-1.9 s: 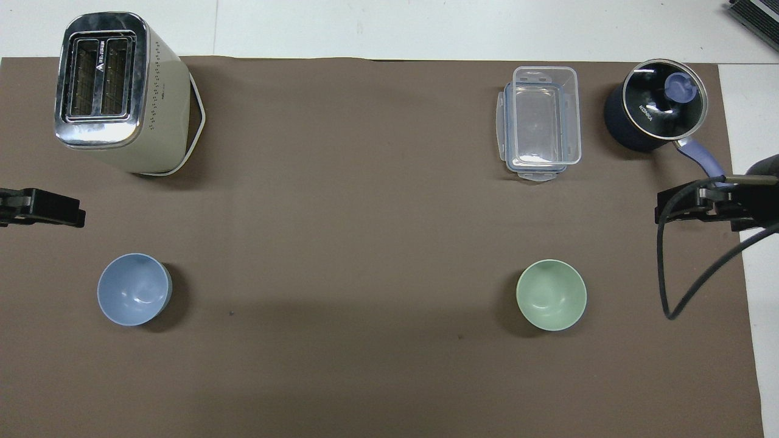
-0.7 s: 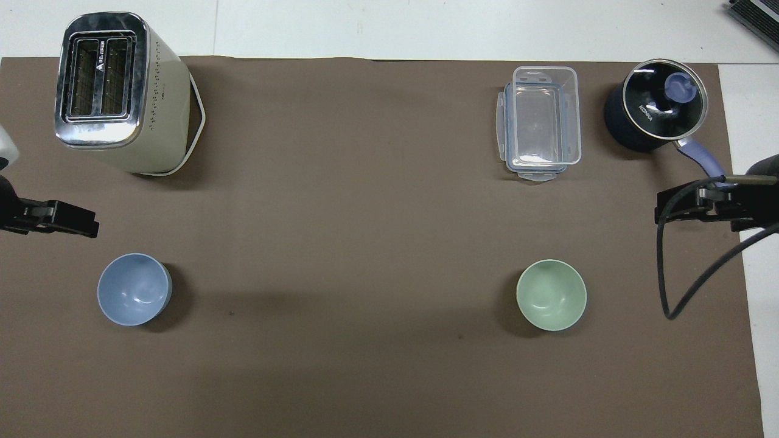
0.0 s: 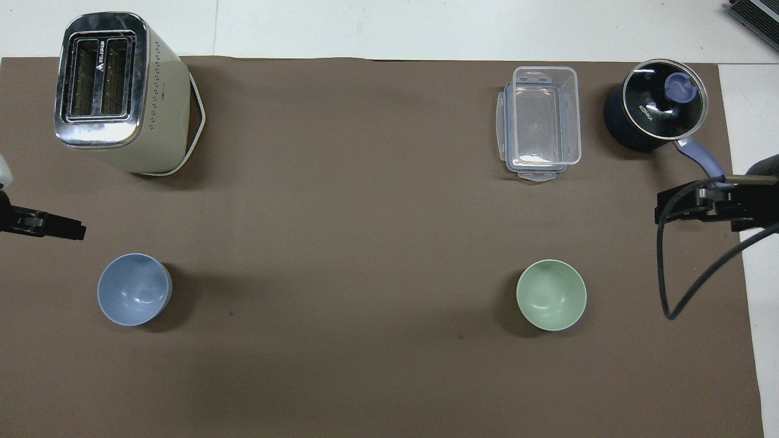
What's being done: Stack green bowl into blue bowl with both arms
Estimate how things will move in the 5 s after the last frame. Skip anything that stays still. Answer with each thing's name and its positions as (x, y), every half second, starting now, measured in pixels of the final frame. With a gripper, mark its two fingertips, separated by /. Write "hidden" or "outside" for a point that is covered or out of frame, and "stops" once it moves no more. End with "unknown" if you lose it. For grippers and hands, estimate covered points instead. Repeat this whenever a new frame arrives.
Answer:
blue bowl: (135, 290) (135, 290) (135, 290) (135, 290) (133, 291) (119, 280) (140, 265) (218, 256) (305, 272) (337, 289) (346, 299)
robot's left gripper: (74, 230)/(18, 222) (84, 251)/(33, 244) (105, 275)/(61, 271) (120, 291)/(88, 288) (110, 289)/(107, 289) (92, 276)/(89, 276) (104, 262)/(102, 262) (183, 255)/(181, 255) (278, 270)/(276, 270) (323, 301)/(317, 301) (323, 269)/(280, 278)

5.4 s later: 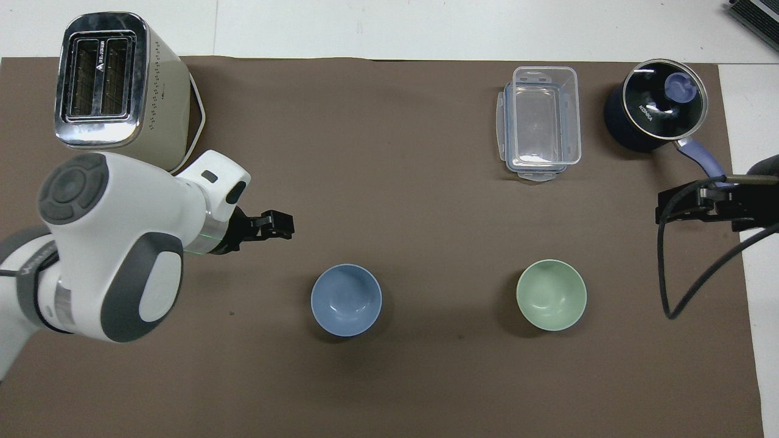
green bowl: (551, 294) (551, 294) (551, 294) (551, 294) (551, 294) (551, 294) (551, 294) (547, 292) (536, 287) (463, 294) (395, 297)
robot's left gripper: (282, 227)/(234, 238) (189, 194)/(136, 200) (111, 194)/(52, 195) (95, 200)/(32, 204) (98, 205)/(30, 208) (97, 203)/(28, 206) stops
robot's right gripper: (734, 222)/(662, 215) (733, 223)/(661, 216) (703, 240)/(637, 234) (643, 260)/(590, 255) (617, 277)/(571, 277) (605, 285)/(563, 287) (600, 287)/(568, 288) (581, 287)/(575, 287) (565, 286)/(563, 286) (496, 296)/(494, 296) (432, 297)/(430, 297)

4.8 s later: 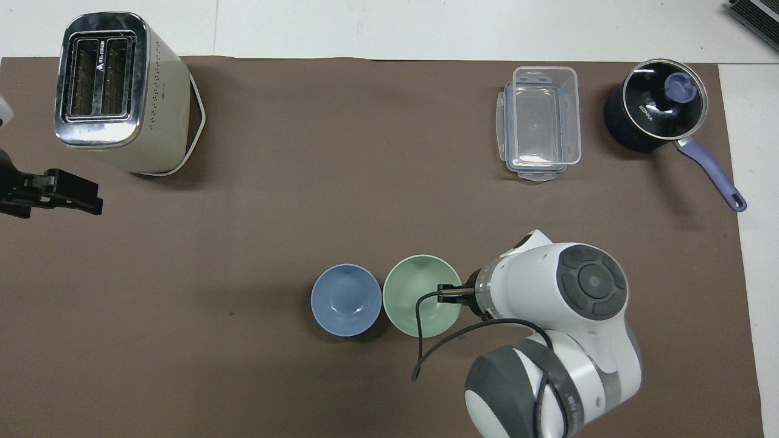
green bowl: (422, 296) (359, 299) (342, 301) stops
robot's right gripper: (459, 296)/(457, 296) (396, 298)/(394, 298) (378, 301)/(376, 301) (381, 303)/(379, 303) (380, 299)/(378, 299) (381, 298)/(379, 298) (387, 298)/(373, 299) (405, 281)/(375, 281) (503, 241)/(455, 233) (618, 211)/(568, 202) (725, 198)/(662, 188)

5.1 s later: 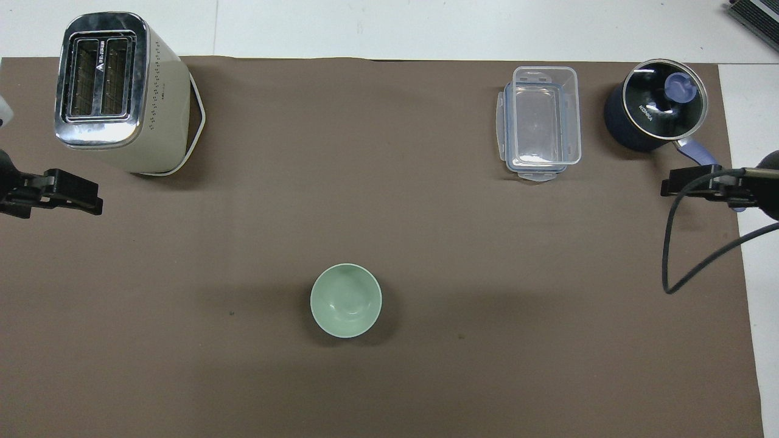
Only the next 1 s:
robot's right gripper: (732, 198)/(668, 188) (757, 196)/(684, 189) (752, 206)/(678, 198)

